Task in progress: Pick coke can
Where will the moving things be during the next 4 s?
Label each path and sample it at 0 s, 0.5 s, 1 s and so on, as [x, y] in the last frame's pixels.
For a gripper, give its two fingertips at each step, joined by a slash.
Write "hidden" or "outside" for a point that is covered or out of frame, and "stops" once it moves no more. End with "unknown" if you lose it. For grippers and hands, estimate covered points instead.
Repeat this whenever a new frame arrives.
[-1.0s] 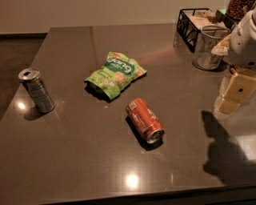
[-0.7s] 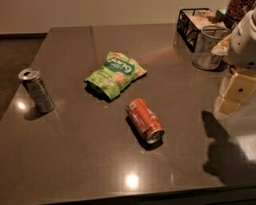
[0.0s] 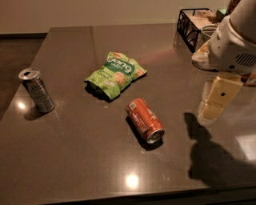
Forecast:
red coke can: [145, 121] [145, 121] [145, 121] [145, 121] [145, 121] [145, 121] [140, 125] [139, 119] [138, 110]
robot gripper: [204, 122]/[193, 58] [179, 133]/[177, 69] [156, 140]/[164, 81] [138, 145]/[153, 91] [128, 149]/[150, 101] [125, 147]/[151, 107] [131, 137]/[145, 117] [132, 132]/[145, 112] [131, 122]/[144, 102]

